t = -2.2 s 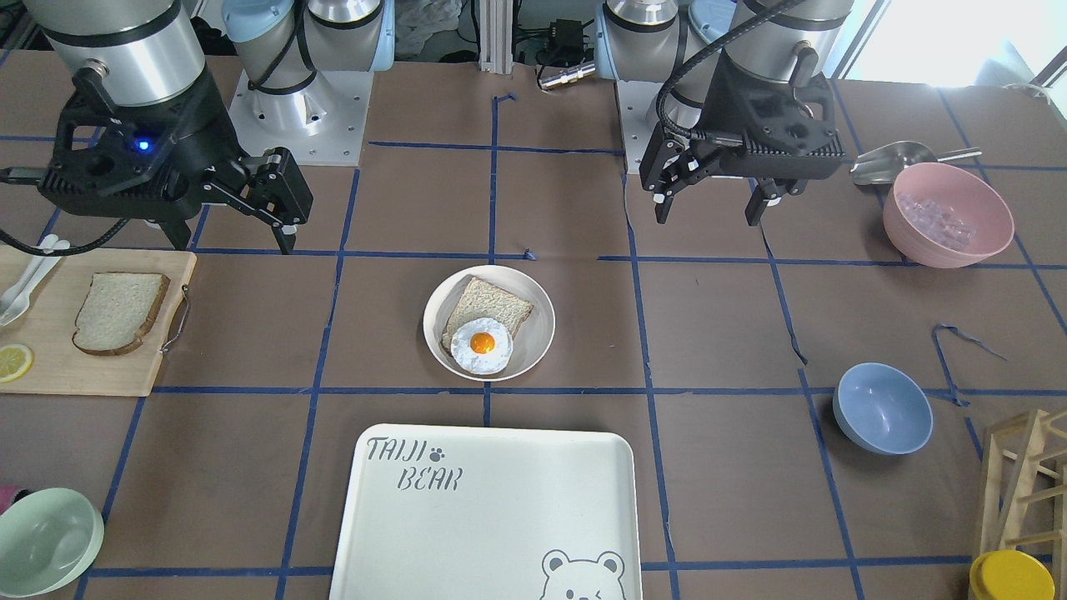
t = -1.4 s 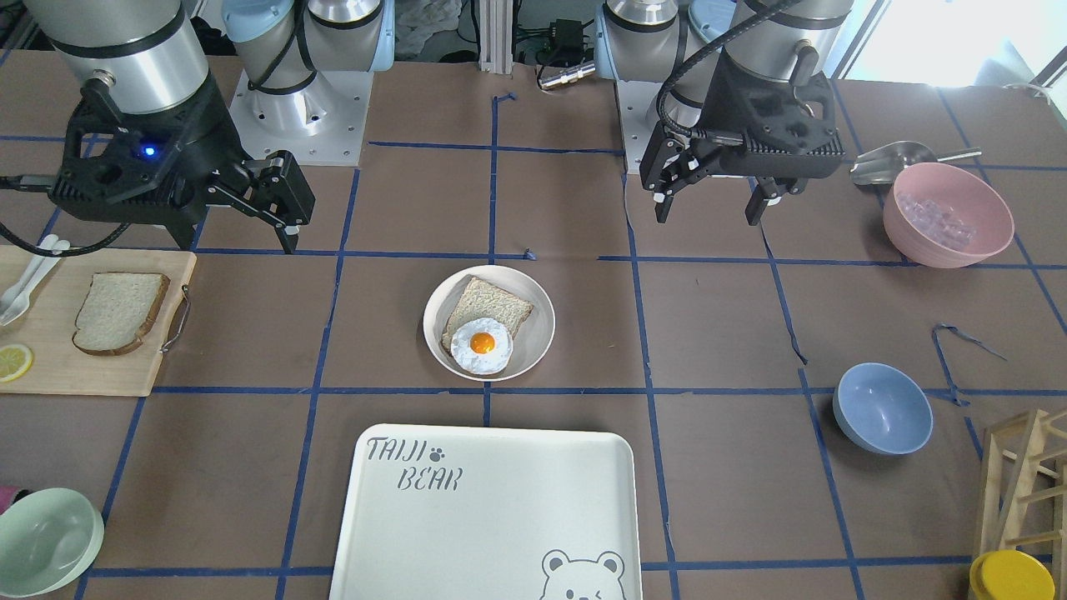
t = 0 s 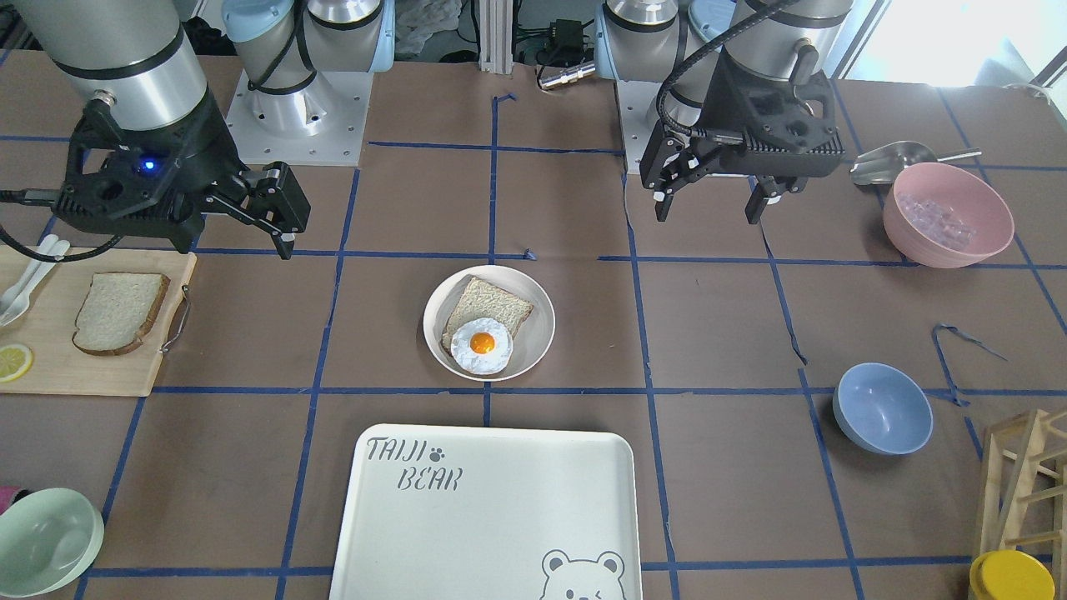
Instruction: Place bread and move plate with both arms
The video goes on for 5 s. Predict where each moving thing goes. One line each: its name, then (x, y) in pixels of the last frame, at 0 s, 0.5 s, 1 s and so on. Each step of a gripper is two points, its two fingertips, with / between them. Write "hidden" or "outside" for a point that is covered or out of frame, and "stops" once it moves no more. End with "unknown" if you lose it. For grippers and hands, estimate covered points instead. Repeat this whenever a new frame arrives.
robot's right gripper: (286, 252)/(193, 246) (283, 251)/(191, 244) (282, 252)/(189, 244) (282, 252)/(189, 245) (281, 253)/(189, 246) (281, 255)/(189, 248) (273, 257)/(181, 249) (178, 303)/(99, 289) (146, 335)/(79, 317) (155, 336)/(94, 322) (156, 332)/(100, 319)

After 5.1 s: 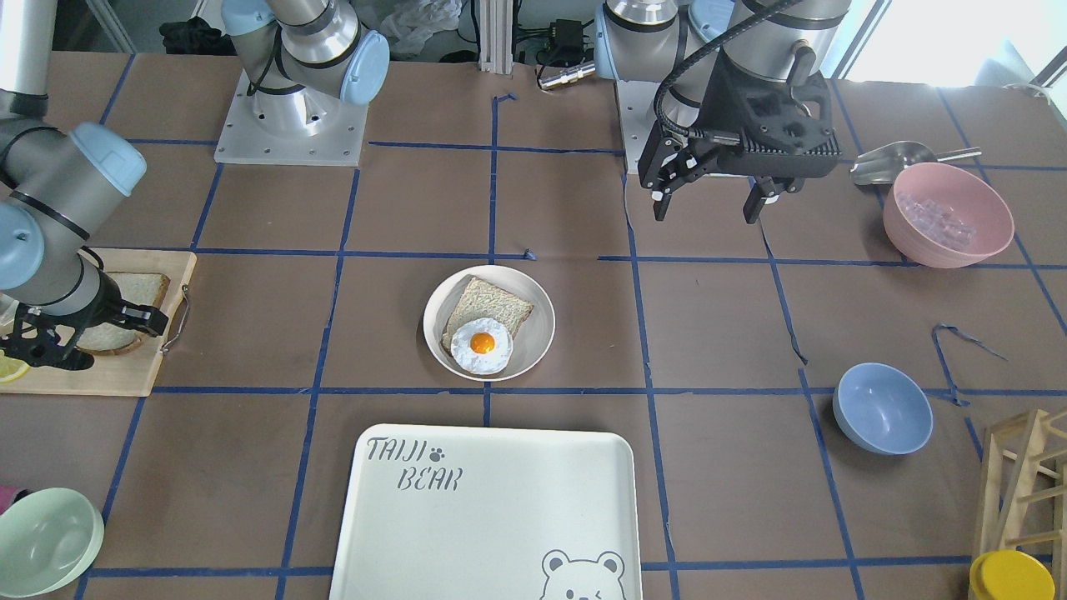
bread slice with brown crust: (122, 312) (119, 309) (116, 307) (111, 304) (104, 303) (106, 304) (249, 316) (391, 327) (440, 326) (477, 324) (488, 323)
robot's right gripper: (156, 331)/(101, 319) (153, 326)/(108, 315) (141, 318)/(133, 317) (131, 316)/(130, 316) (116, 313)/(116, 313) (125, 319)/(125, 319) (284, 330)/(284, 330) (427, 326)/(427, 326) (478, 329)/(478, 329) (486, 320)/(486, 320) (486, 320)/(486, 320)

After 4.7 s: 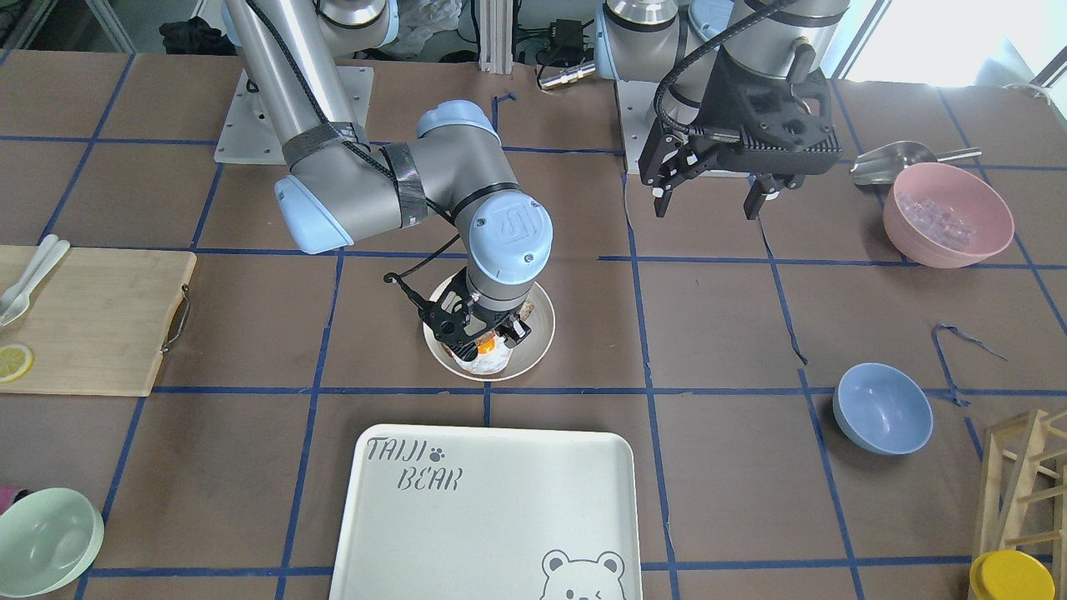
bread slice with brown crust: (488, 323) (488, 323) (488, 323) (488, 323) (488, 323) (489, 323) (491, 321) (492, 326) (493, 339) (493, 353) (493, 398)
round white plate: (488, 322) (488, 322) (488, 322) (488, 322) (488, 322) (488, 322) (488, 322) (489, 326) (489, 335) (490, 345) (491, 393)
pale bread slice: (487, 317) (487, 317) (487, 317) (487, 317) (487, 317) (486, 317) (486, 318) (485, 323) (486, 333) (487, 343) (486, 389)
robot's left gripper: (742, 214)/(661, 212) (741, 214)/(660, 212) (738, 215)/(658, 213) (723, 234)/(648, 233) (677, 272)/(612, 278) (613, 300)/(558, 312) (584, 307)/(536, 316) (565, 311)/(543, 313) (556, 314)/(552, 314) (553, 325)/(550, 325) (557, 366)/(554, 366)
robot's right gripper: (487, 320)/(487, 320) (487, 320)/(486, 319) (501, 335)/(476, 311) (501, 337)/(460, 307) (392, 344)/(320, 319) (318, 260)/(225, 254) (308, 236)/(210, 239) (295, 238)/(197, 240) (290, 243)/(191, 244) (283, 250)/(183, 251) (283, 250)/(182, 251)

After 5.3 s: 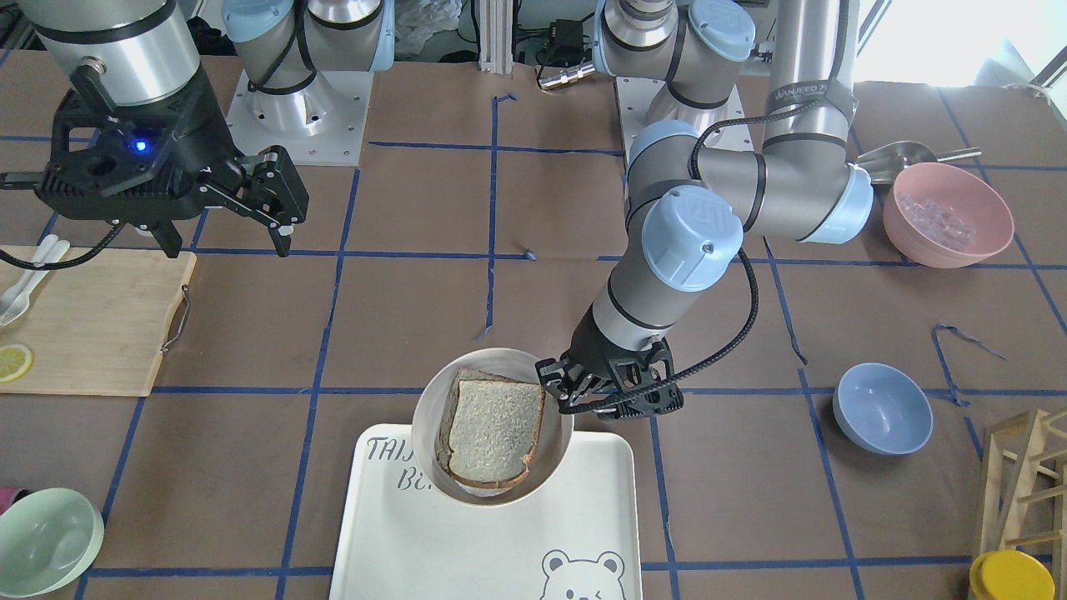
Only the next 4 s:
bread slice with brown crust: (493, 430) (494, 482) (495, 530) stops
round white plate: (492, 427) (492, 475) (492, 520) stops
pale bread slice: (485, 422) (486, 471) (487, 517) stops
robot's left gripper: (565, 406)/(562, 406) (562, 464)/(559, 464) (562, 487)/(559, 488) (570, 484)/(554, 490) (612, 409)/(551, 429) (661, 274)/(589, 285) (702, 177)/(625, 181) (712, 190)/(634, 189) (729, 202)/(649, 202)

